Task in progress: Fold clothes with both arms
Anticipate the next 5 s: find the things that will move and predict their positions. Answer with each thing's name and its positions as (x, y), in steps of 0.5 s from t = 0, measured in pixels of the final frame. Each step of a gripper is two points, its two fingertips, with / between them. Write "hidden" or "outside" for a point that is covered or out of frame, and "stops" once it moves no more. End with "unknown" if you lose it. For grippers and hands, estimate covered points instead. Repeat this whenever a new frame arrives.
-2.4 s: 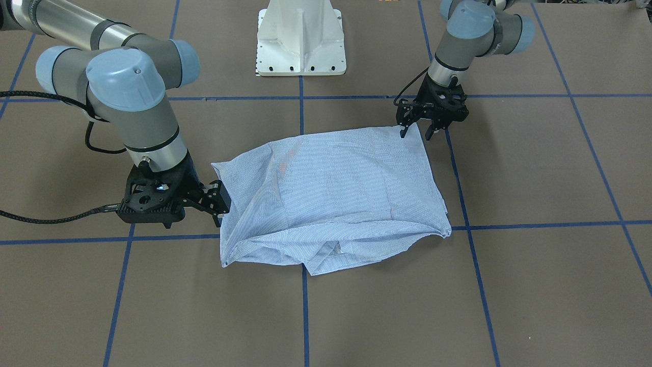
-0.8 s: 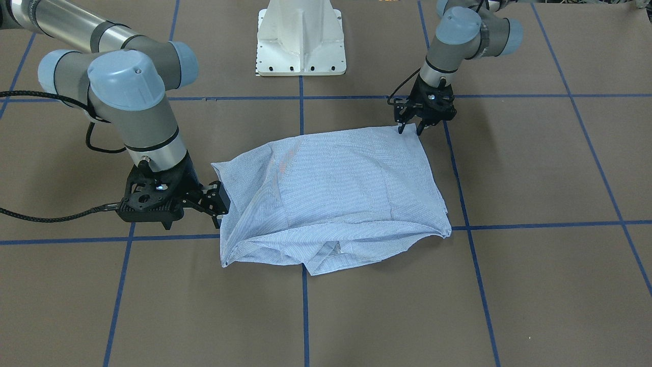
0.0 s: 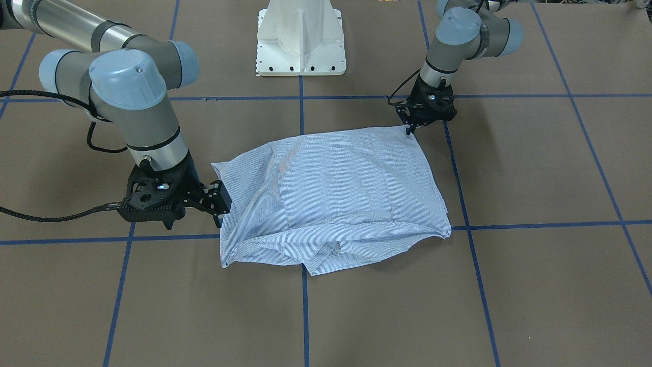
light blue striped shirt: (334, 200) (347, 218) (360, 237) (366, 248) (364, 251) (363, 253) stops
robot's left gripper: (409, 134)/(408, 134) (434, 157)/(434, 157) (478, 234)/(478, 234) (464, 311)/(464, 311) (466, 325)/(447, 322) (490, 289)/(448, 279) (491, 282)/(449, 272) (491, 282)/(448, 272) (488, 277)/(446, 266) (490, 243)/(447, 233) (488, 239)/(446, 228)
robot's right gripper: (218, 225)/(173, 226) (219, 224)/(174, 226) (221, 223)/(176, 225) (223, 223)/(178, 225) (236, 220)/(192, 220) (297, 196)/(257, 189) (343, 187)/(307, 177) (309, 209)/(274, 200) (279, 206)/(242, 198) (287, 183)/(256, 171) (287, 172)/(264, 159)

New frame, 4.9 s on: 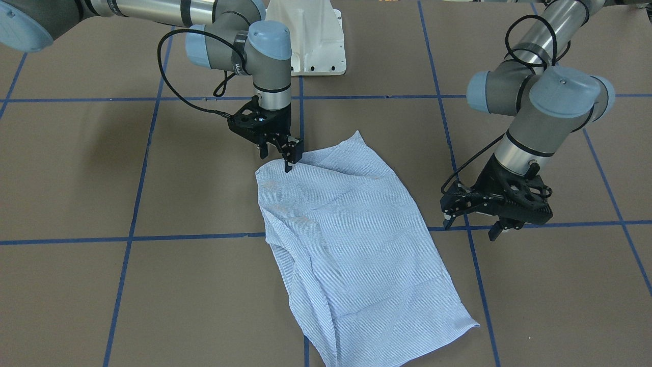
robot's left gripper: (488, 239)/(446, 228) (488, 239)/(446, 228) (488, 239)/(446, 228) (488, 239)/(446, 228) (488, 239)/(446, 228) (488, 239)/(446, 228) (478, 223)/(438, 212) (426, 159)/(393, 152) (385, 129)/(357, 127) (371, 122)/(347, 121) (362, 126)/(338, 125)
robot's right gripper: (287, 172)/(264, 159) (288, 174)/(266, 161) (291, 176)/(270, 163) (290, 176)/(272, 165) (293, 177)/(279, 168) (288, 174)/(286, 172) (282, 168)/(281, 167) (278, 162)/(277, 162) stops

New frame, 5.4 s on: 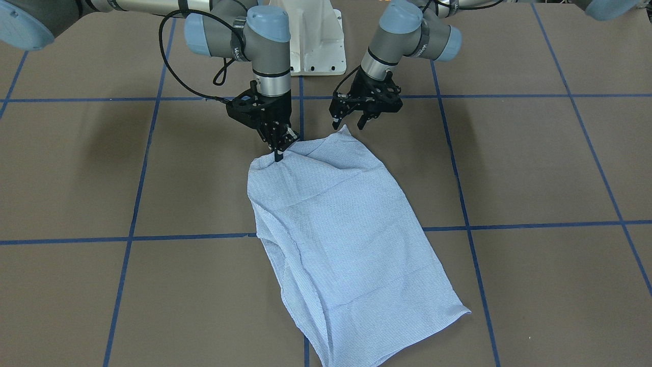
light blue striped shirt: (349, 249) (349, 249) (349, 249) (338, 231) (322, 208) (306, 184) (302, 189) (305, 210) (307, 226) (307, 232) (307, 233)
robot's left gripper: (358, 129)/(335, 128) (351, 132)/(332, 132) (340, 132)/(340, 132) (338, 124)/(337, 124) (344, 92)/(343, 92) (346, 67)/(345, 67) (351, 112)/(350, 112) (368, 167)/(368, 167) (378, 216)/(378, 216) (386, 246)/(375, 246) (430, 233)/(393, 226)
robot's right gripper: (278, 161)/(276, 161) (278, 161)/(277, 160) (278, 161)/(277, 160) (276, 145)/(275, 145) (267, 91)/(266, 90) (256, 80)/(254, 80) (259, 116)/(257, 115) (271, 171)/(270, 171) (287, 231)/(285, 230) (283, 250)/(280, 249) (266, 251)/(225, 244)

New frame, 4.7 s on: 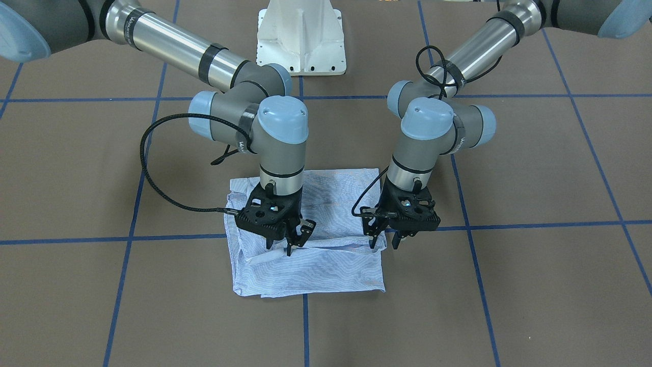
robot's left gripper: (392, 247)/(374, 246) (454, 223)/(414, 212) (570, 187)/(522, 172) outside outside outside outside stops
robot's right gripper: (287, 254)/(270, 248) (237, 244)/(189, 239) (76, 218)/(15, 223) outside outside outside outside outside outside outside outside

